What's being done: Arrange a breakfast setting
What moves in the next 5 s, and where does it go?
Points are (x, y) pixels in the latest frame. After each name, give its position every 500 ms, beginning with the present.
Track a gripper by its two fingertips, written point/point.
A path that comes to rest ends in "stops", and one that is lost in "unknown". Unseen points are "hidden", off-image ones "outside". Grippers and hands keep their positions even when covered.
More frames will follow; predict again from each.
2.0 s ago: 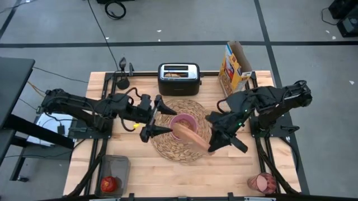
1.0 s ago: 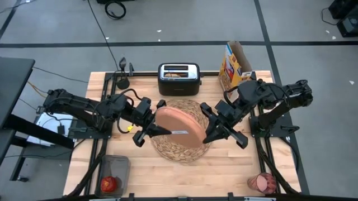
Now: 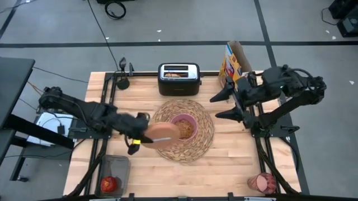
terracotta plate: (160, 136) (151, 138) (154, 143) (161, 145) (161, 147) (161, 148) stops
robot's left gripper: (153, 141)/(152, 142) (143, 143)/(143, 145) (148, 144)/(148, 145) (154, 146)/(153, 148) (155, 149)/(153, 154) (154, 152)/(151, 161) (160, 156)/(158, 166) (158, 149)/(157, 160) (158, 144)/(160, 153) (159, 138)/(161, 146) (160, 133)/(163, 141)
robot's right gripper: (215, 115)/(209, 102) (205, 108)/(205, 95) (205, 105)/(205, 93) (205, 107)/(206, 94) (206, 109)/(206, 97) (207, 112)/(207, 99) (207, 115)/(207, 103) (207, 120)/(207, 108) (208, 124)/(208, 113) stops

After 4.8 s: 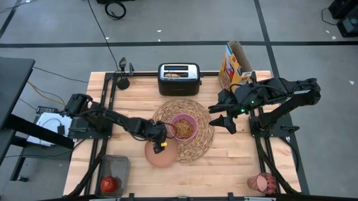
pink bowl of cereal: (183, 127) (183, 127) (183, 127) (183, 127) (183, 126) (183, 124) (184, 120) stops
robot's left gripper: (159, 134)/(163, 142) (159, 135)/(163, 143) (166, 129)/(168, 137) (167, 124)/(168, 133) (171, 123)/(171, 131) (172, 118)/(173, 126) (171, 117)/(172, 125) (149, 129)/(151, 137) (141, 146)/(141, 155) (144, 140)/(146, 149) (145, 134)/(147, 143)
robot's right gripper: (208, 124)/(209, 114) (209, 124)/(209, 114) (206, 135)/(208, 124) (200, 140)/(201, 130) (195, 134)/(197, 125) (196, 131)/(198, 121) (198, 127)/(200, 117) (209, 129)/(211, 119) (209, 134)/(211, 123) (208, 136)/(211, 125) (211, 136)/(213, 126)

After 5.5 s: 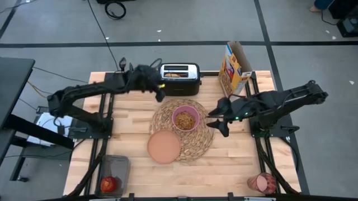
round bread slice: (172, 77) (172, 77) (172, 77) (172, 74) (172, 72) (169, 95) (165, 125) (163, 144) stops
robot's left gripper: (166, 84)/(170, 90) (171, 70)/(173, 76) (173, 73)/(174, 78) (172, 73)/(173, 75) (170, 69)/(171, 70) (167, 59)/(167, 61) (159, 111)/(159, 113) (163, 139)/(163, 140) (166, 140)/(166, 141) (165, 136)/(166, 137) (165, 132)/(167, 135)
robot's right gripper: (206, 125)/(208, 115) (210, 114)/(211, 103) (211, 113)/(212, 102) (211, 113)/(212, 103) (210, 112)/(212, 101) (210, 108)/(211, 98) (209, 105)/(211, 95) (206, 107)/(208, 97) (205, 112)/(207, 101) stops

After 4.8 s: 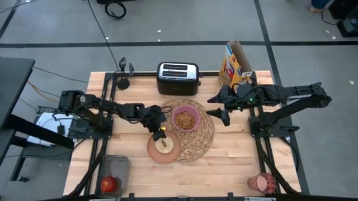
robot's left gripper: (165, 134)/(166, 137) (167, 132)/(169, 136) (163, 144)/(163, 150) (128, 180)/(131, 186) (111, 184)/(121, 191) (105, 178)/(114, 189) (105, 180)/(112, 194) (102, 180)/(107, 193) (103, 184)/(108, 198) (110, 191)/outside (104, 175)/(114, 187)
robot's right gripper: (205, 112)/(207, 102) (205, 112)/(207, 102) (205, 112)/(207, 101) (206, 111)/(207, 99) (209, 117)/(209, 104) (212, 125)/(210, 112) (212, 125)/(210, 113) (212, 126)/(211, 114) (211, 124)/(210, 113) stops

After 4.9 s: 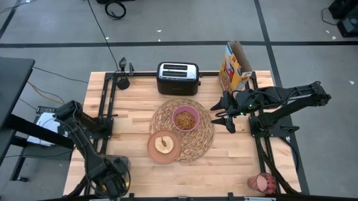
red apple: (108, 186) (109, 186) (109, 187) (111, 177) (111, 174) (111, 172) (111, 171) (114, 168) (122, 163) (120, 162) (131, 132)
grey plastic container: (113, 176) (113, 176) (113, 176) (113, 176) (113, 176) (113, 176) (113, 176) (114, 173) (116, 169) stops
robot's left gripper: (104, 176)/(111, 189) (105, 184)/(120, 187) (100, 179)/(112, 188) (107, 166)/(116, 176) (103, 166)/(115, 174) (108, 166)/(117, 176) (110, 162)/(118, 172) (110, 162)/(118, 172) (112, 159)/(120, 170) (111, 162)/(118, 170) (125, 136)/(133, 144)
robot's right gripper: (210, 122)/(210, 110) (210, 121)/(210, 109) (212, 123)/(211, 112) (212, 124)/(211, 112) (212, 124)/(211, 112) (213, 124)/(212, 113) (212, 122)/(212, 111) (211, 120)/(211, 109) (211, 120)/(211, 109) (211, 120)/(211, 109) (201, 117)/(201, 106)

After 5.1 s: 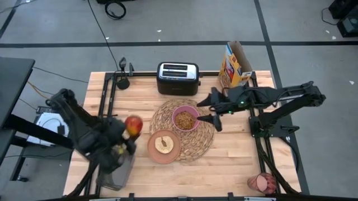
red apple: (134, 124) (146, 101) (151, 82) (154, 65) (169, 58) (179, 60) (182, 67) (182, 74) (182, 78) (184, 76) (187, 74)
robot's left gripper: (131, 126)/(140, 133) (145, 96)/(156, 102) (148, 90)/(158, 95) (159, 65)/(165, 74) (172, 54)/(180, 64) (182, 58)/(189, 69) (185, 65)/(190, 76) (189, 78)/(190, 91) (189, 80)/(189, 93) (187, 82)/(188, 96) (164, 66)/(165, 82)
robot's right gripper: (196, 118)/(196, 106) (169, 103)/(171, 92) (158, 89)/(161, 80) (171, 69)/(176, 58) (176, 68)/(185, 51) (175, 70)/(183, 52) (175, 73)/(181, 54) (180, 86)/(179, 68) (180, 87)/(179, 72) (180, 86)/(179, 71) (184, 83)/(183, 69)

